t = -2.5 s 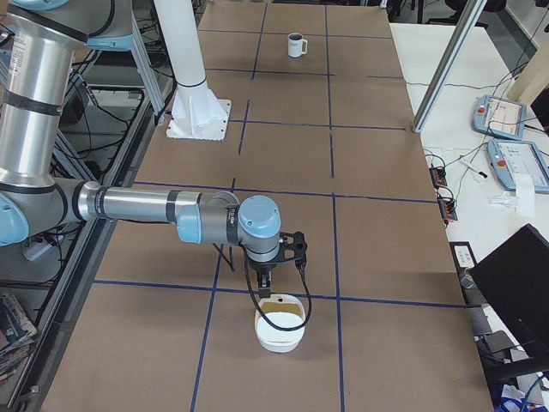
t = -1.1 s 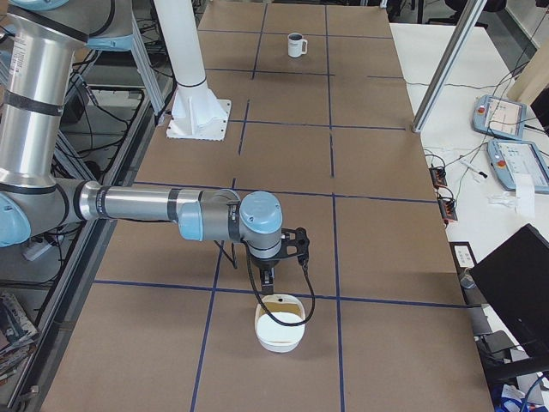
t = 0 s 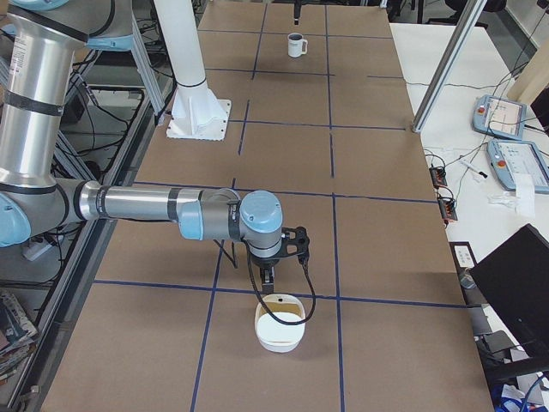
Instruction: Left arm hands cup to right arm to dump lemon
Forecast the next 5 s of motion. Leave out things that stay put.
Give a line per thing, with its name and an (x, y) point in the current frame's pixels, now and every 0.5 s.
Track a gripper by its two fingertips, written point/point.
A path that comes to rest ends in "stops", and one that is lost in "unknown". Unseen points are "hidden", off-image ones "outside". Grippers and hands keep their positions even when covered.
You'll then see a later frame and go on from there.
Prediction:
white mug: (296, 45) (296, 45) (296, 45) (296, 45) (299, 46) (308, 51) (316, 55) (321, 61) (321, 69) (320, 76) (312, 81)
robot's left gripper: (297, 25)/(296, 32) (298, 31)/(296, 39) (297, 35)/(296, 40) (296, 38)/(296, 38) (298, 34)/(298, 34) (309, 32)/(309, 32) (316, 41)/(317, 41) (319, 54)/(319, 54) (321, 59)/(321, 59) (315, 66)/(316, 66) (307, 72)/(307, 72)
robot's right gripper: (268, 257)/(270, 287) (268, 257)/(270, 287) (268, 257)/(269, 287) (268, 257)/(269, 287) (271, 253)/(274, 283) (287, 233)/(299, 258) (307, 180)/(326, 197) (310, 131)/(330, 142) (302, 102)/(320, 110) (294, 90)/(310, 99) (293, 89)/(307, 98)

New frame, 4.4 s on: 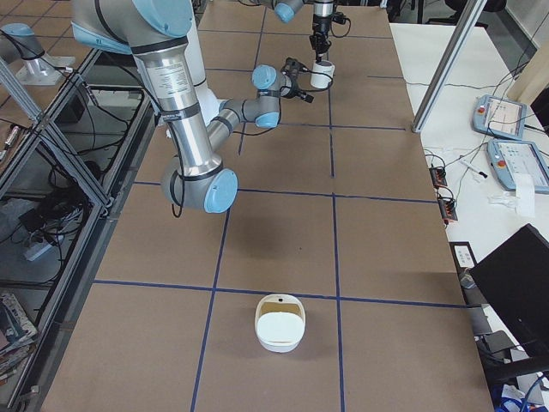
white mug: (322, 75) (314, 80) (307, 84) (305, 85) (302, 86) (300, 87) (300, 87) (300, 87) (301, 87) (309, 99) (319, 115)
robot's left gripper: (317, 64)/(318, 64) (308, 71)/(309, 71) (302, 75)/(302, 75) (298, 77)/(298, 78) (295, 79)/(295, 79) (294, 79)/(295, 79) (294, 79)/(295, 79) (293, 78)/(296, 79) (293, 65)/(303, 69) (297, 64)/(302, 71) (307, 54)/(306, 63)
robot's right gripper: (295, 91)/(311, 100) (293, 89)/(307, 98) (292, 89)/(306, 99) (291, 89)/(305, 99) (291, 90)/(305, 99) (291, 90)/(305, 100) (291, 90)/(305, 100) (292, 89)/(305, 98) (292, 90)/(305, 99) (300, 97)/(312, 107) (315, 114)/(324, 127)

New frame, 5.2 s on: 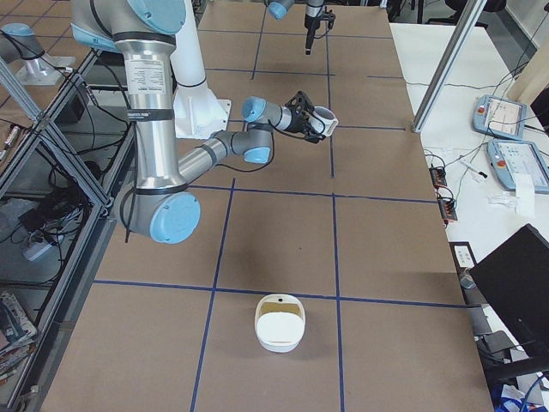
white mug: (323, 122) (306, 163) (289, 204) (281, 228) (278, 247) (277, 252) (275, 258) (275, 262) (275, 266) stops
yellow lemon: hidden hidden (280, 219) (277, 230) (272, 245) hidden hidden hidden (274, 300) hidden hidden
robot's right gripper: (315, 124)/(324, 139) (305, 149)/(314, 167) (287, 195)/(296, 216) (276, 224)/(284, 249) (277, 227)/(280, 252) (277, 234)/(277, 252) (282, 244)/(280, 252) (283, 253)/(280, 251) (283, 258)/(280, 251) (284, 258)/(281, 251) (280, 259)/(278, 255)

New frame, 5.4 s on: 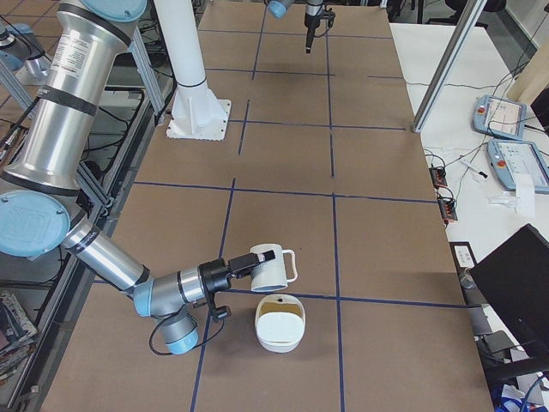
white mug: (270, 268) (274, 264) (285, 252) (315, 220) (344, 188) (343, 152) (341, 118) (329, 105) (318, 93) (314, 89) (313, 88)
robot's left gripper: (309, 46)/(307, 56) (309, 46)/(307, 56) (309, 46)/(307, 56) (309, 46)/(307, 55) (309, 46)/(307, 55) (309, 52)/(307, 61) (307, 54)/(307, 63) (308, 58)/(314, 65) (313, 64)/(320, 70) (309, 69)/(316, 75) (305, 75)/(310, 80)
robot's right gripper: (277, 254)/(276, 259) (277, 244)/(278, 264) (295, 222)/(297, 249) (317, 200)/(326, 227) (336, 181)/(350, 201) (348, 150)/(361, 164) (333, 120)/(343, 131) (316, 97)/(324, 105) (312, 94)/(319, 101) stops

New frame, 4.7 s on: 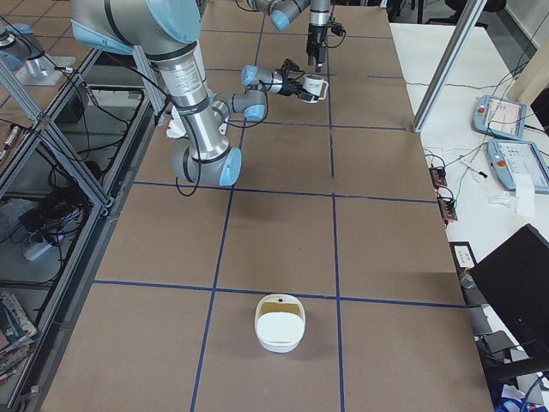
white mug: (313, 88) (312, 88) (312, 88) (311, 88) (311, 89) (311, 90) (312, 91) (312, 92) (319, 82) (322, 64) (325, 46)
robot's left gripper: (307, 72)/(313, 78) (305, 78)/(309, 81) (306, 79)/(308, 82) (306, 81)/(307, 82) (307, 82)/(307, 82) (307, 83)/(307, 83) (307, 83)/(308, 83) (309, 85)/(309, 85) (327, 81)/(327, 82) (339, 57)/(339, 57) (331, 34)/(331, 34)

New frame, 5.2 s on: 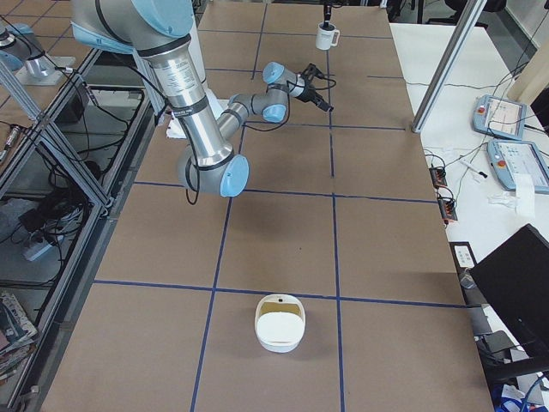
white mug: (326, 37) (318, 32) (314, 31) (310, 32) (306, 34) (304, 41) (302, 47) stops
robot's left gripper: (325, 29)/(325, 30) (317, 24)/(317, 25) (310, 21)/(310, 21) (304, 21)/(304, 22) (305, 28)/(305, 28) (303, 39)/(303, 39) (302, 38)/(301, 42) (302, 21)/(299, 28) outside outside outside
robot's right gripper: (321, 100)/(331, 110) (337, 114)/(347, 128) (346, 140)/(356, 159) (339, 176)/(351, 197) (323, 202)/(335, 226) (320, 205)/(331, 230) (319, 208)/(329, 233) (309, 226)/(319, 253) (292, 246)/(300, 275) (290, 253)/(292, 282) (290, 252)/(292, 281)

